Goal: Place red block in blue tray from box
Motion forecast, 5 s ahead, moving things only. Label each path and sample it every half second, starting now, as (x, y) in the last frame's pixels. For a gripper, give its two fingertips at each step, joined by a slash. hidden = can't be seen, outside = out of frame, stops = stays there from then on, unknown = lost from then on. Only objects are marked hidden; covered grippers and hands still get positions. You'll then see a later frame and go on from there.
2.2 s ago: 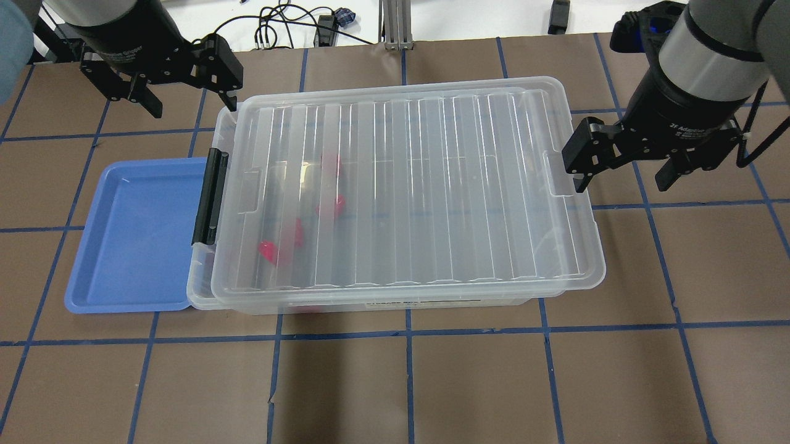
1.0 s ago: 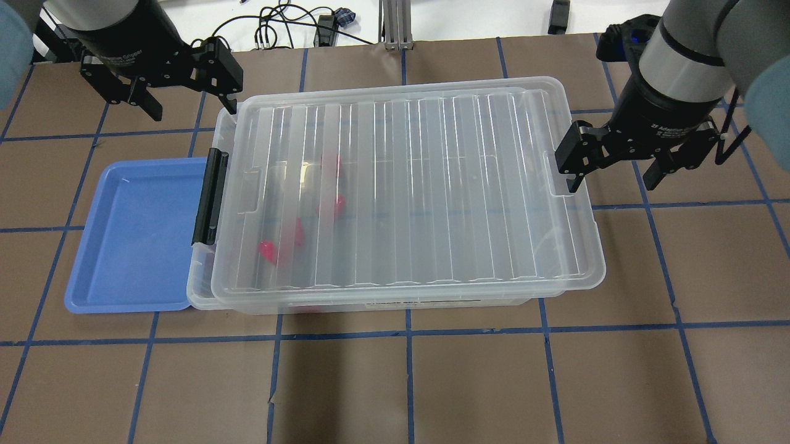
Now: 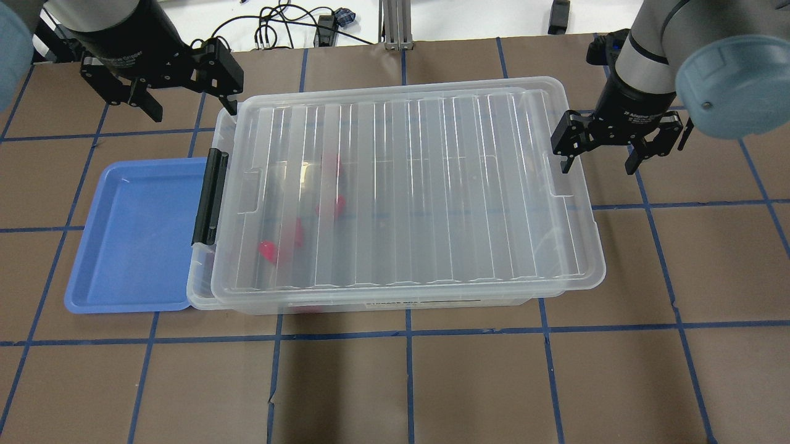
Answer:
clear plastic box lid: (405, 186) (405, 186) (405, 186) (405, 186) (406, 186) (409, 186) (418, 186) (428, 185) (467, 184) (483, 184) (501, 184)
robot's right gripper: (566, 168)/(626, 169) (562, 165)/(618, 167) (563, 163)/(617, 164) (572, 163)/(626, 165) (573, 163)/(627, 166) (573, 163)/(627, 166) (576, 163)/(630, 165) (601, 162)/(655, 161) (632, 161)/(686, 159) (654, 161)/(708, 158) (669, 161)/(722, 157)

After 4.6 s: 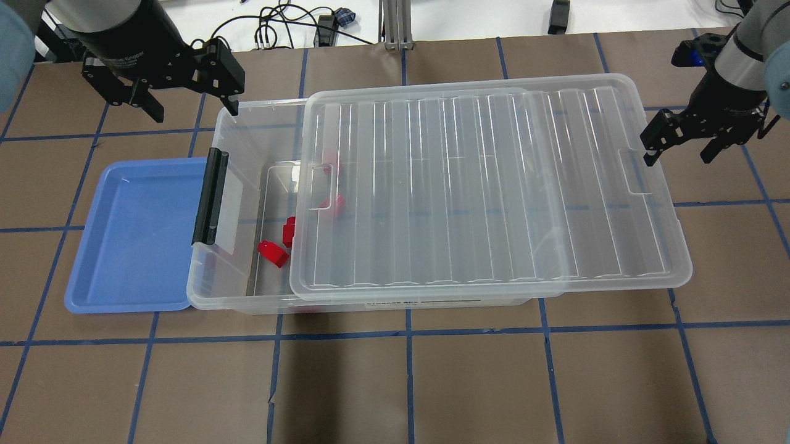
clear plastic box lid: (484, 184) (503, 184) (507, 183) stops
robot's left gripper: (165, 116)/(233, 110) (166, 116)/(233, 110) (168, 117)/(235, 110) (209, 141)/(267, 135) (243, 195)/(293, 191) (262, 210)/(308, 207) (268, 221)/(312, 218) (269, 225)/(313, 223) (270, 231)/(313, 228) (272, 239)/(313, 236) (282, 240)/(307, 239)
robot's right gripper: (655, 161)/(709, 158) (671, 161)/(724, 156) (675, 157)/(728, 153) (676, 155)/(732, 150) (702, 144)/(767, 139) (702, 136)/(776, 133) (709, 142)/(786, 136) (712, 145)/(789, 138) stops

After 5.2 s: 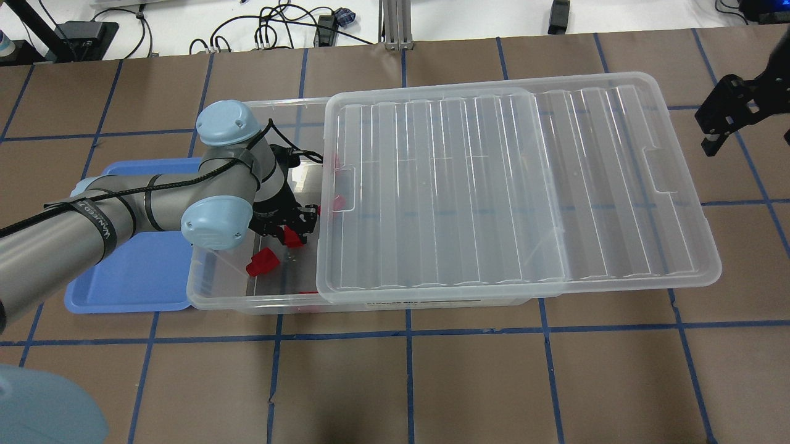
red block: (291, 233) (283, 217) (242, 188) (159, 161) (131, 188) (142, 219) (146, 226) stops
robot's left gripper: (285, 240)/(304, 238) (271, 212)/(288, 211) (240, 175)/(259, 173) (148, 164)/(167, 161) (123, 206)/(138, 204) (133, 231)/(150, 230) (93, 196)/(136, 192) (130, 112)/(191, 107) (160, 124)/(225, 121) (154, 128)/(217, 125) (159, 125)/(220, 122)
robot's right gripper: (710, 150)/(787, 143) (711, 149)/(788, 142) (710, 151)/(787, 144) (710, 152)/(787, 146) (714, 152)/outside (737, 155)/outside (739, 141)/outside (737, 144)/outside (730, 166)/outside (712, 173)/(769, 169) (695, 173)/(750, 170)

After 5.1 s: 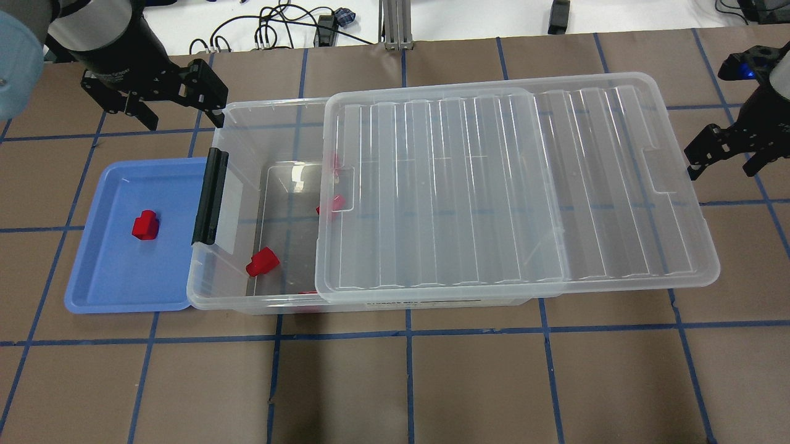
clear plastic box lid: (510, 183) (487, 183) (458, 184) (424, 184) (409, 184) (401, 185) stops
robot's right gripper: (693, 174)/(747, 170) (672, 174)/(724, 170) (641, 177)/(693, 176) (604, 176)/(657, 177) (589, 177)/(642, 179) (581, 178)/(633, 180) (580, 177)/(633, 178) (605, 146)/(665, 147) (597, 142)/(669, 146) (562, 157)/(633, 161) (555, 164)/(624, 168)

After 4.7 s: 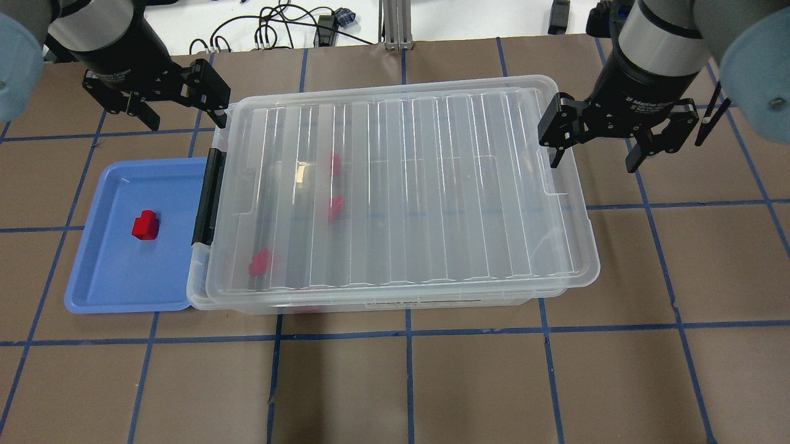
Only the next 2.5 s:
robot's left gripper: (160, 125)/(222, 122) (161, 125)/(222, 123) (163, 128)/(224, 125) (169, 132)/(230, 130) stops

